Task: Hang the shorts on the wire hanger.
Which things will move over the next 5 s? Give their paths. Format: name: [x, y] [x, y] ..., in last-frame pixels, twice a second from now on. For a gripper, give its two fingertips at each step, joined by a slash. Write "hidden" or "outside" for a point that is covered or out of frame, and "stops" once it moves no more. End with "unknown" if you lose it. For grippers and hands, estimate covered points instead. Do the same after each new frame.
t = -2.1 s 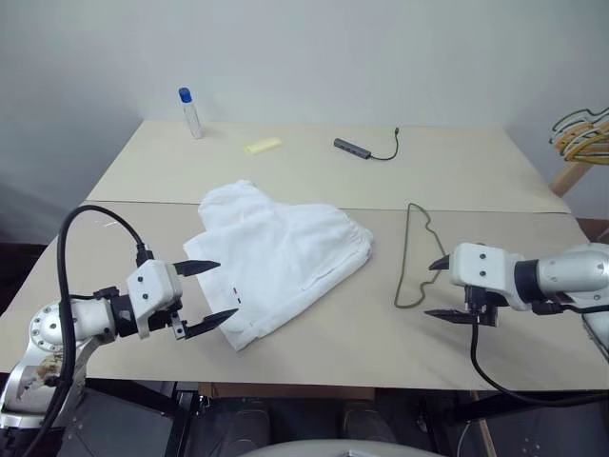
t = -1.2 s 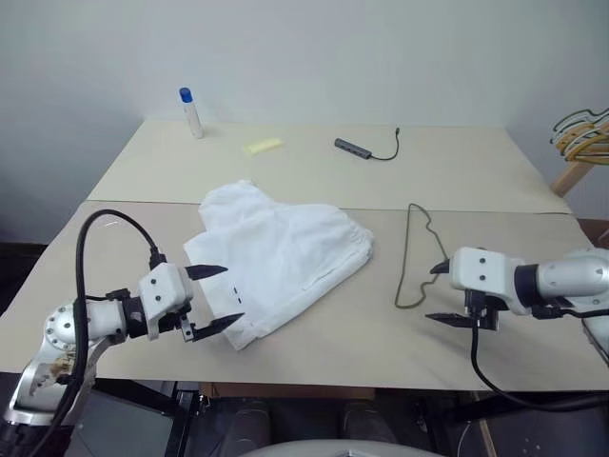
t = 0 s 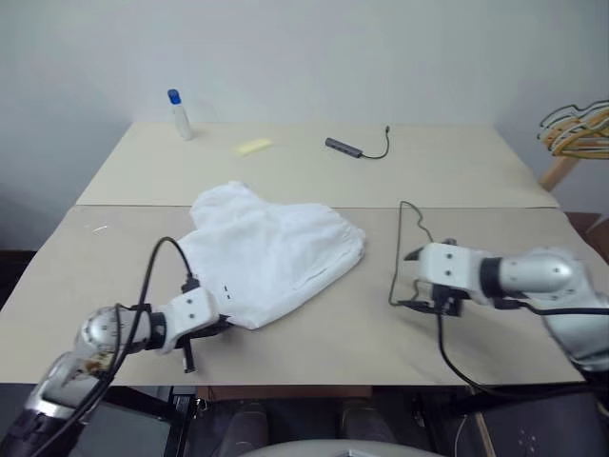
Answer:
white shorts: [265, 255] [257, 252] [252, 251] [258, 254] [265, 258] [261, 245] [265, 257] [269, 266] [270, 267] [270, 271] [272, 253]
left gripper: [229, 317]/[231, 324] [204, 307]/[206, 313] [184, 299]/[187, 306] [190, 281]/[193, 287] [197, 258]/[199, 263] [189, 229]/[191, 234] [171, 294]/[172, 300] [160, 345]/[160, 351] [172, 336]/[171, 343] [178, 329]/[175, 337] [187, 281]/[187, 288]
right gripper: [403, 259]/[397, 303] [369, 244]/[365, 279] [344, 240]/[343, 268] [349, 251]/[348, 262] [355, 256]/[355, 263] [354, 226]/[354, 231] [358, 271]/[358, 276] [363, 306]/[363, 312] [369, 308]/[370, 317] [357, 322]/[365, 347] [355, 287]/[359, 302]

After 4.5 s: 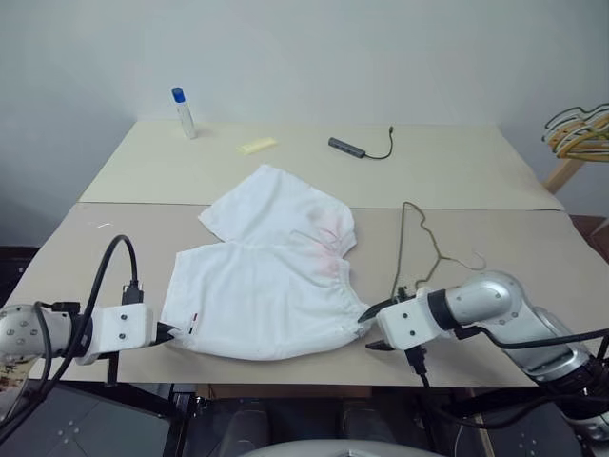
white shorts: [270, 271] [272, 253] [273, 235] [271, 215] [278, 236] [266, 272] [263, 277] [257, 279] [251, 282] [245, 286] [245, 286]
green wire hanger: [421, 256] [423, 257] [425, 258] [415, 254] [404, 249] [416, 256] [414, 255] [409, 251] [405, 247] [402, 244] [404, 203]
left gripper: [178, 329]/[175, 337] [187, 281]/[187, 288] [197, 233]/[198, 238] [189, 209]/[191, 214] [181, 295]/[181, 301] [169, 357]/[165, 371] [173, 314]/[168, 360] [215, 246]/[223, 299] [244, 236]/[252, 290] [249, 236]/[256, 291] [256, 188]/[285, 220]
right gripper: [357, 322]/[365, 347] [355, 287]/[359, 302] [352, 252]/[353, 258] [355, 212]/[355, 217] [356, 255]/[357, 260] [352, 301]/[356, 315] [374, 271]/[376, 314] [386, 233]/[372, 261] [377, 241]/[367, 257] [375, 257]/[372, 262] [379, 234]/[376, 239]

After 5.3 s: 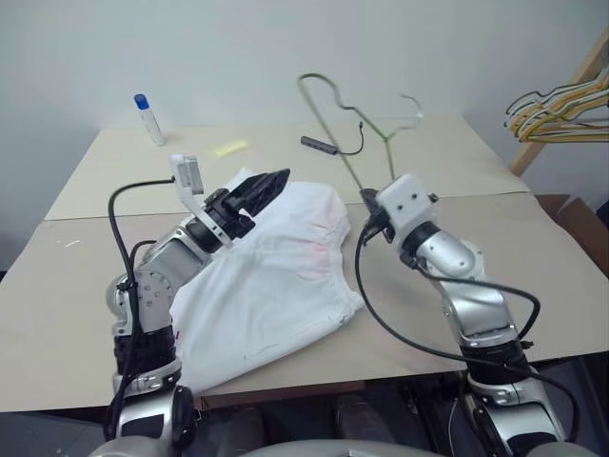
white shorts: [245, 286] [245, 286] [248, 285] [257, 281] [261, 280] [258, 281] [253, 282] [247, 284] stops
green wire hanger: [366, 145] [296, 151] [294, 153] [288, 151] [279, 150] [260, 142] [260, 135] [259, 129] [263, 126] [299, 113] [344, 182]
left gripper: [278, 172]/[290, 169] [291, 158]/[302, 155] [277, 154]/[280, 155] [272, 149]/[274, 150] [264, 147]/[266, 149] [242, 140]/[245, 143] [237, 134]/[240, 137] [231, 128]/[234, 131] [238, 133]/[241, 143] [258, 178]/[267, 202] [260, 199]/[270, 230]
right gripper: [363, 189]/[360, 192] [316, 208]/[314, 210] [314, 207]/[312, 210] [320, 199]/[306, 219] [337, 185]/[311, 221] [364, 196]/[343, 231] [343, 213]/[332, 240] [323, 231]/[321, 250] [316, 239]/[315, 245] [336, 238]/[335, 241] [373, 279]/[372, 283]

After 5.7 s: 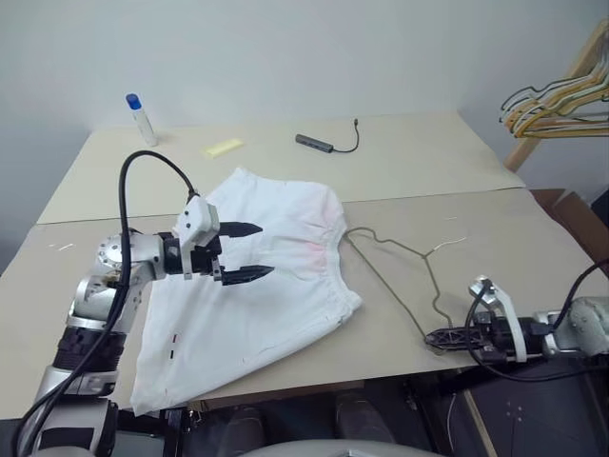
white shorts: [243, 287] [242, 287] [242, 287] [242, 287] [248, 281] [257, 273] [266, 264] [271, 260] [260, 274] [258, 282] [258, 282]
green wire hanger: [407, 279] [393, 274] [380, 267] [374, 253] [367, 244] [366, 229] [365, 212] [356, 194] [323, 206] [301, 227] [291, 232]
left gripper: [263, 229]/[275, 268] [262, 233]/[275, 272] [261, 236]/[275, 274] [265, 238]/[278, 276] [265, 241]/[279, 278] [265, 242]/[280, 279] [266, 244]/[281, 281] [256, 223]/[272, 263] [209, 130]/[230, 186] [212, 173]/[213, 229] [229, 211]/[224, 255]
right gripper: [424, 337]/[424, 342] [417, 336]/[417, 340] [411, 330]/[411, 334] [407, 312]/[408, 316] [403, 302]/[404, 306] [392, 287]/[393, 291] [381, 272]/[382, 275] [371, 257]/[372, 261] [366, 258]/[366, 261] [355, 262]/[355, 266] [350, 263]/[350, 267]

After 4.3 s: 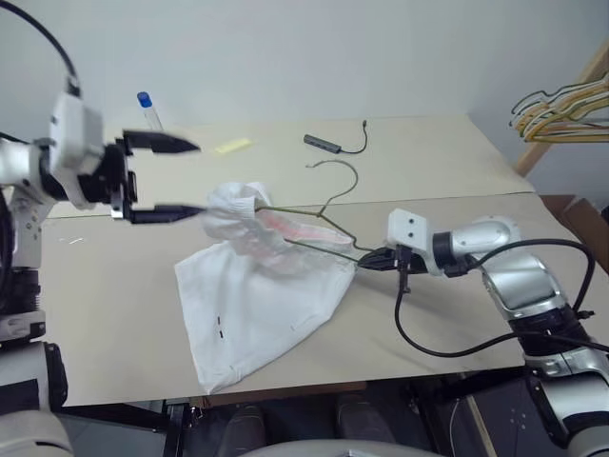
white shorts: [257, 283] [259, 282] [257, 282] [255, 282] [256, 280] [255, 278] [256, 278] [264, 276] [279, 271] [285, 269] [290, 268]
green wire hanger: [305, 224] [293, 231] [287, 234] [283, 236] [281, 222] [283, 200] [284, 195] [285, 201] [284, 207] stops
left gripper: [201, 149]/[207, 209] [228, 208]/[221, 258] [230, 216]/[229, 250] [226, 224]/[236, 242] [221, 212]/[233, 228] [220, 199]/[235, 214] [220, 197]/[237, 211] [217, 201]/[234, 216] [216, 205]/[232, 219] stops
right gripper: [357, 262]/[357, 266] [351, 263]/[351, 267] [348, 264]/[348, 268] [345, 265]/[345, 268] [368, 220]/[360, 243] [392, 219]/[374, 247] [359, 245]/[340, 261] [352, 250]/[347, 255] [371, 238]/[369, 241] [377, 235]/[375, 237] [381, 229]/[379, 231]

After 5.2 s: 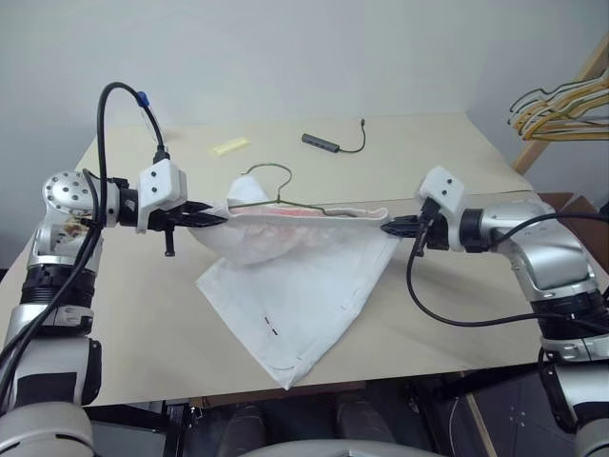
white shorts: [293, 268] [293, 264] [293, 263] [294, 266] [292, 265] [291, 265] [297, 260] [326, 240] [435, 223] [513, 218] [538, 228]
green wire hanger: [283, 208] [283, 207] [283, 212] [282, 218] [283, 214] [284, 211] [299, 200] [358, 162] [517, 158] hidden hidden
left gripper: [213, 207]/[228, 220] [217, 202]/[232, 216] [221, 200]/[234, 215] [221, 204]/[232, 219] [220, 203]/[231, 219] [223, 201]/[234, 217] [221, 176]/[236, 199] [183, 84]/[221, 121] [242, 100]/[272, 147] [266, 104]/[293, 158] [272, 110]/[297, 167]
right gripper: [383, 225]/[381, 228] [366, 209]/[364, 214] [354, 202]/[352, 218] [352, 211]/[350, 240] [349, 218]/[346, 246] [340, 211]/[335, 234] [348, 213]/[344, 222] [394, 197]/[392, 201] [515, 205]/[513, 211] outside outside

